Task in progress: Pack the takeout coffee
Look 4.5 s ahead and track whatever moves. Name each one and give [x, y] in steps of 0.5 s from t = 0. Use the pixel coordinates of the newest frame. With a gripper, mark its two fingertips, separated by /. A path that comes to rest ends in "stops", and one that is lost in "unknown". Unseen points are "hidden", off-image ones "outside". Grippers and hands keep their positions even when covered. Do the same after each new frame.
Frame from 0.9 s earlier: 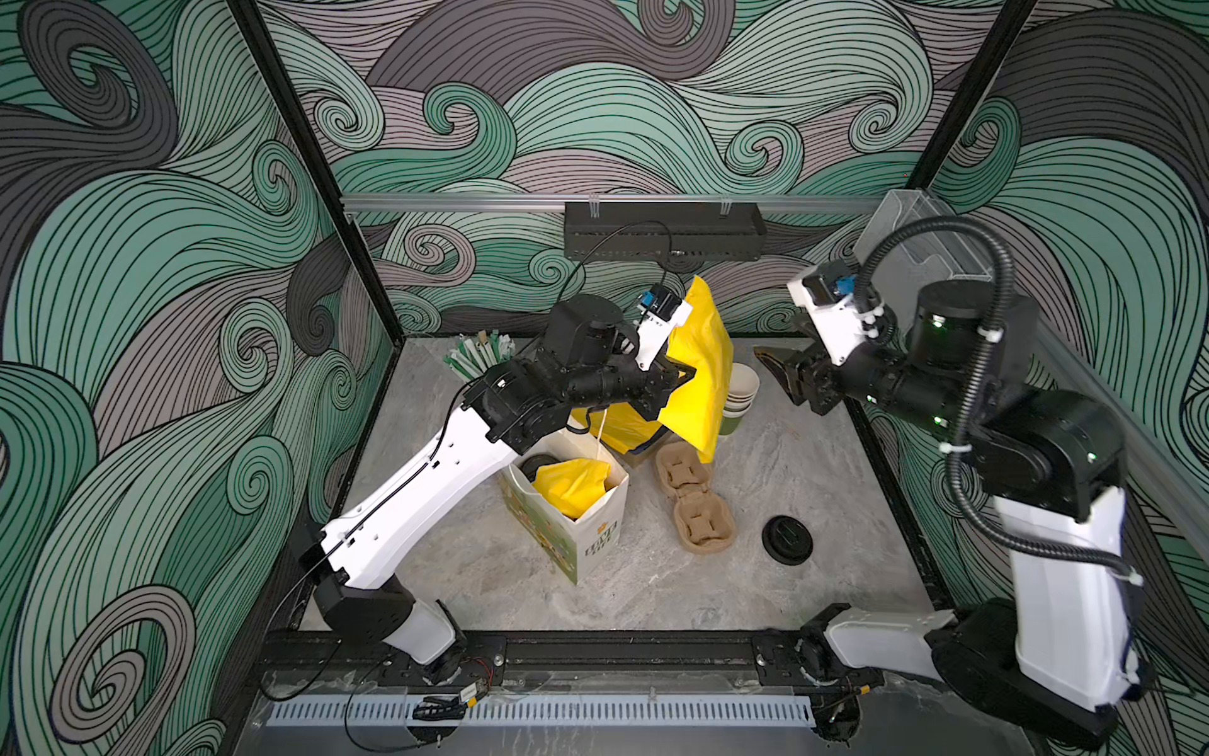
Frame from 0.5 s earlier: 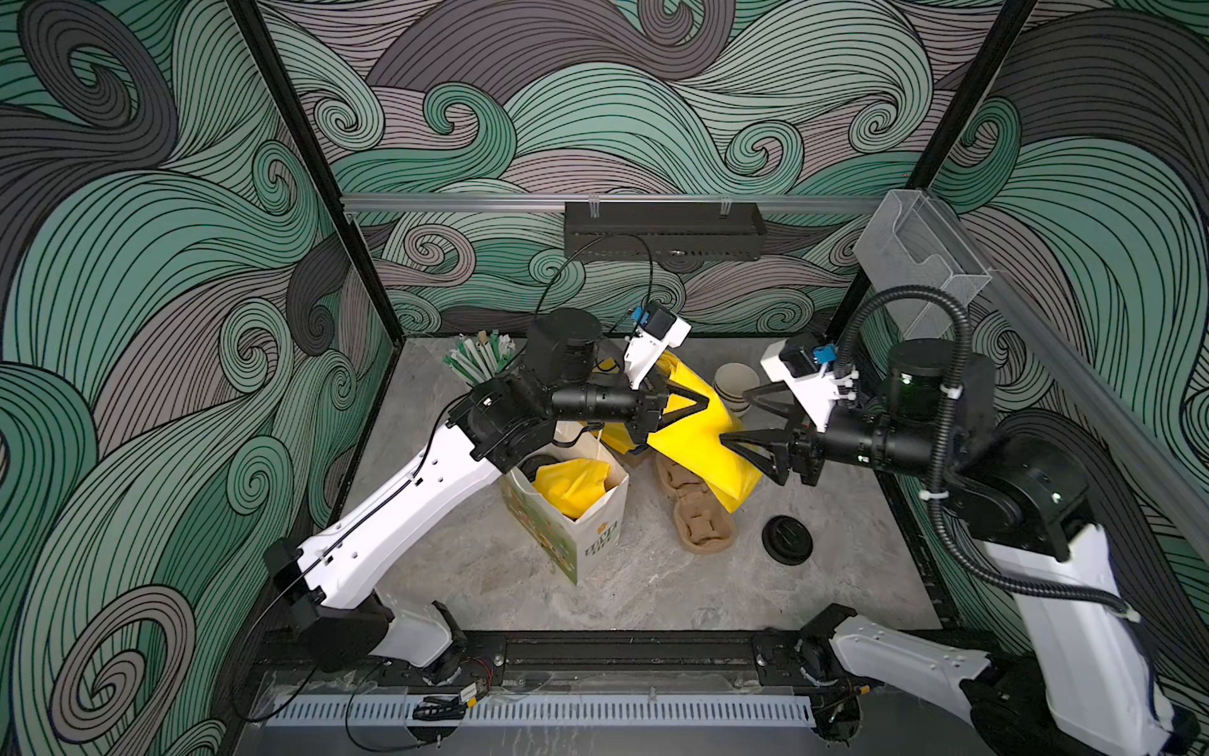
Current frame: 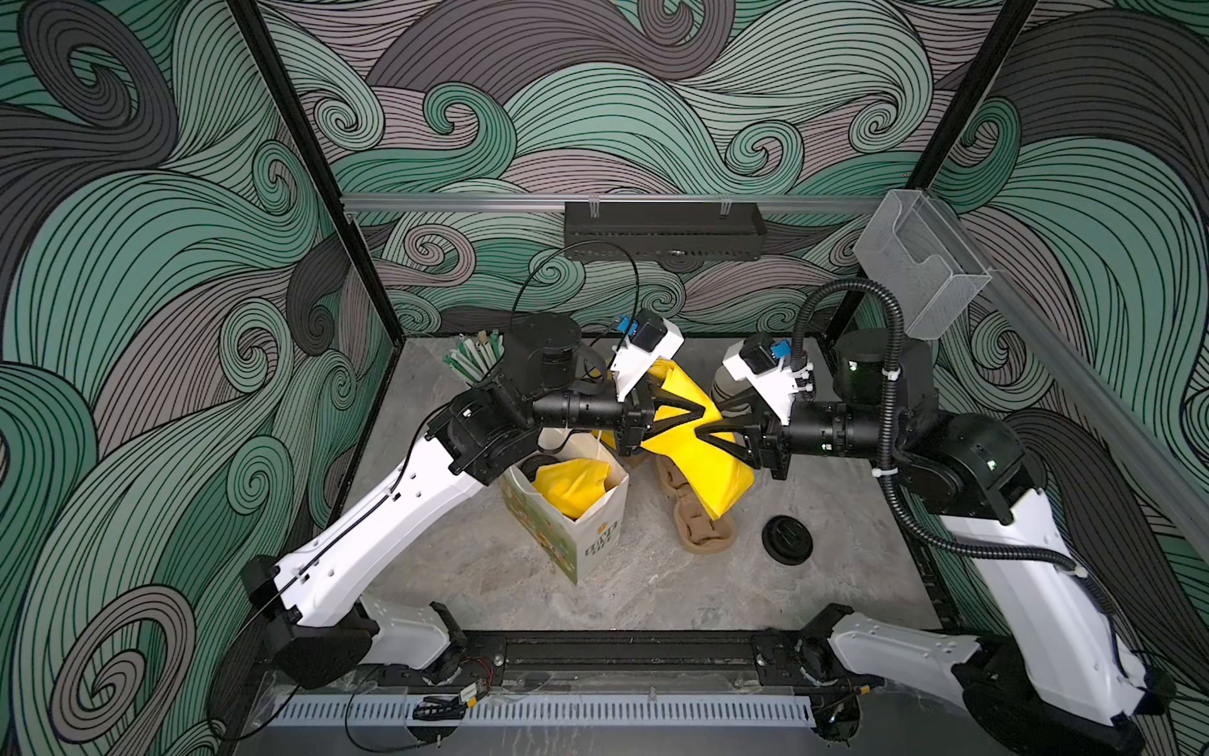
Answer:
yellow napkin: [697, 440] [682, 425] [572, 421] [559, 439] [555, 459] [553, 471] stops
robot's left gripper: [701, 410]/[701, 412] [629, 351]/[658, 383] [420, 401]/[461, 395] [471, 451]/[508, 441] [470, 444]/[509, 431] [455, 438]/[495, 425] [448, 436]/[488, 422] [436, 431]/[478, 415] [443, 385]/[489, 368] [380, 433]/[421, 411]
robot's right gripper: [696, 432]/[703, 415] [696, 424]/[697, 423] [583, 416]/[583, 415] [561, 425]/[563, 424] [560, 459]/[561, 458] [559, 478]/[560, 477] [560, 488]/[564, 486] [542, 474]/[570, 454] [695, 383]/[733, 373] [799, 451]/[835, 461]

